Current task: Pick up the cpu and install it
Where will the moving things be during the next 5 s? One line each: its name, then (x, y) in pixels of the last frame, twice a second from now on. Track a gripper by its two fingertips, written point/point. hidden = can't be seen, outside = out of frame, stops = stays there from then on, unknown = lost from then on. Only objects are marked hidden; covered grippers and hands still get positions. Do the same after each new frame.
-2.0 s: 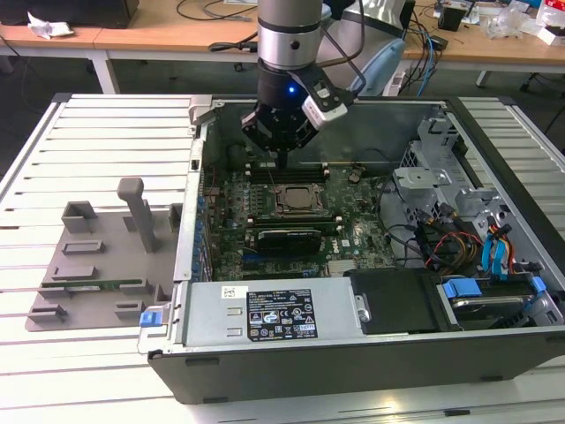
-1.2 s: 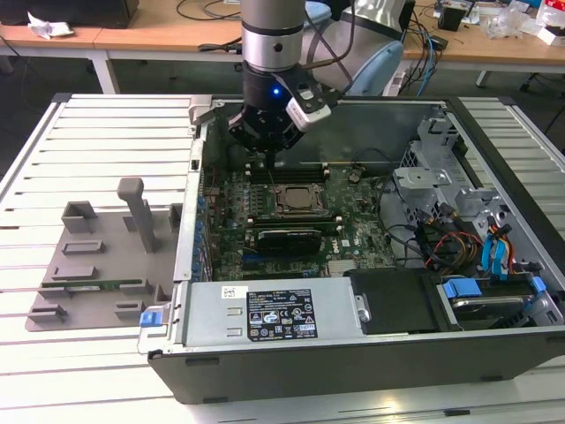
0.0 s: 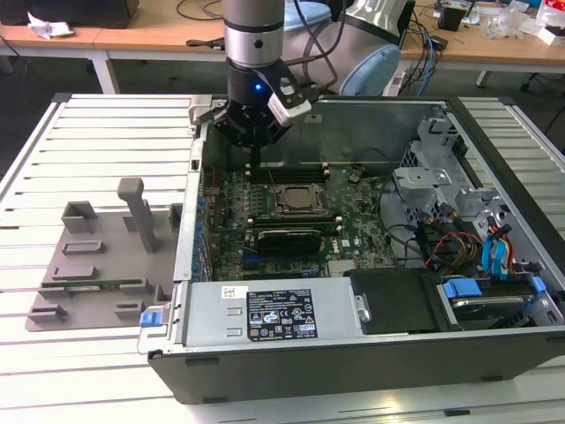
thin metal CPU socket lever: (270, 174) (273, 173) (275, 173) (277, 173) (289, 176) (293, 177) stops
gripper: (256, 167)/(256, 167) (263, 167)/(262, 167) (270, 167)/(270, 167) (274, 167)/(273, 167) (280, 167)/(279, 167) (281, 168)/(281, 168) (281, 169)/(281, 170) (281, 171)/(281, 171) stops

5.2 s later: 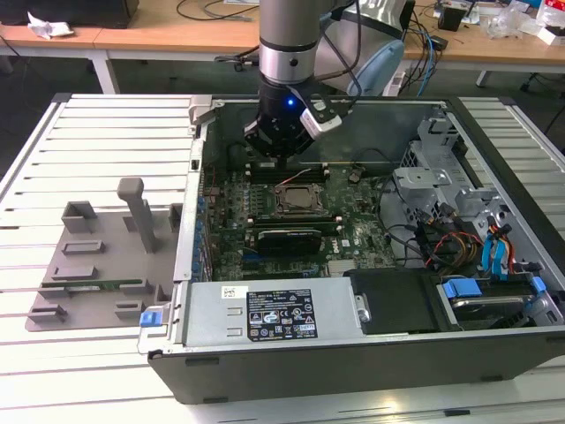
gripper: (281, 176)/(280, 176) (280, 179)/(280, 180) (283, 181)/(283, 181) (289, 183)/(288, 183) (292, 184)/(291, 184) (296, 186)/(295, 186) (302, 189)/(302, 189) stops

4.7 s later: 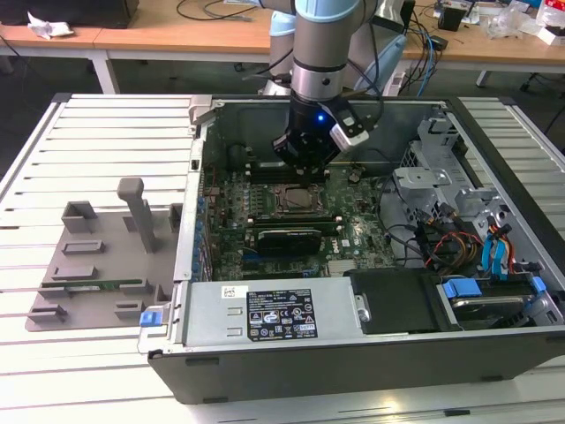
gripper: (305, 187)/(305, 187) (306, 192)/(305, 192) (307, 198)/(306, 198) (307, 199)/(307, 199) (307, 198)/(307, 198) (307, 197)/(307, 197) (308, 196)/(307, 196) (308, 194)/(307, 194) (308, 191)/(308, 191) (309, 189)/(308, 189) (310, 184)/(309, 184)

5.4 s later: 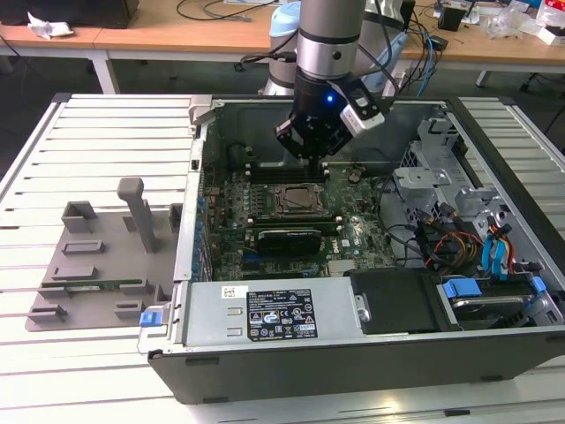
gripper: (310, 179)/(310, 179) (311, 177)/(310, 177) (311, 176)/(310, 176) (311, 175)/(310, 175) (311, 175)/(310, 175) (311, 177)/(311, 177) (312, 181)/(311, 181) (312, 183)/(312, 183) (312, 185)/(312, 185) (313, 188)/(313, 188) (314, 191)/(313, 191)

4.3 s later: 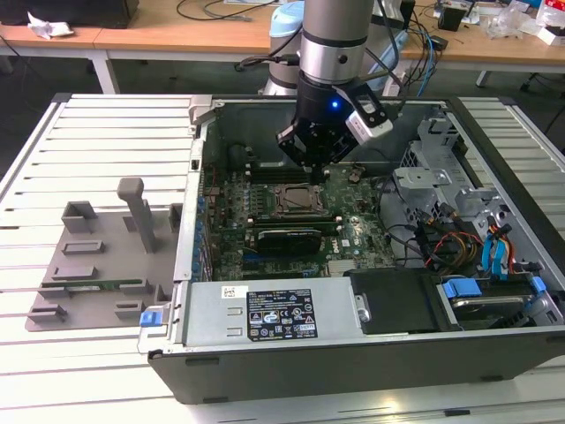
gripper: (313, 187)/(312, 187) (313, 190)/(313, 190) (314, 192)/(313, 192) (314, 194)/(314, 194) (314, 195)/(314, 195) (314, 195)/(314, 195) (313, 188)/(312, 188) (313, 188)/(312, 189) (308, 202)/(308, 202) (298, 207)/(297, 207) (291, 211)/(291, 211)

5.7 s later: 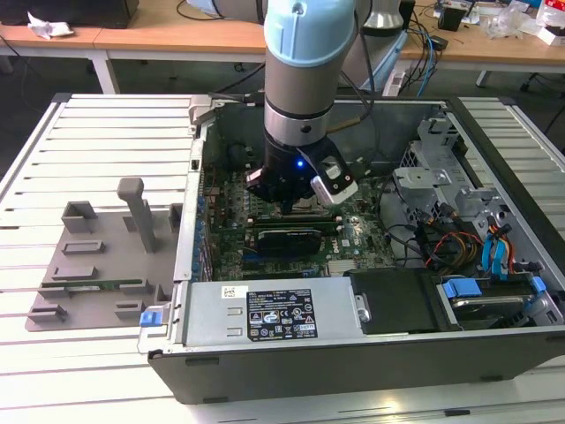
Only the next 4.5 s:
gripper: (284, 216)/(284, 216) (282, 219)/(281, 219) (276, 219)/(275, 219) (273, 219)/(272, 220) (272, 217)/(271, 217) (271, 216)/(271, 217) (272, 211)/(272, 211) (274, 211)/(274, 211) (280, 209)/(279, 210) (283, 207)/(283, 207)

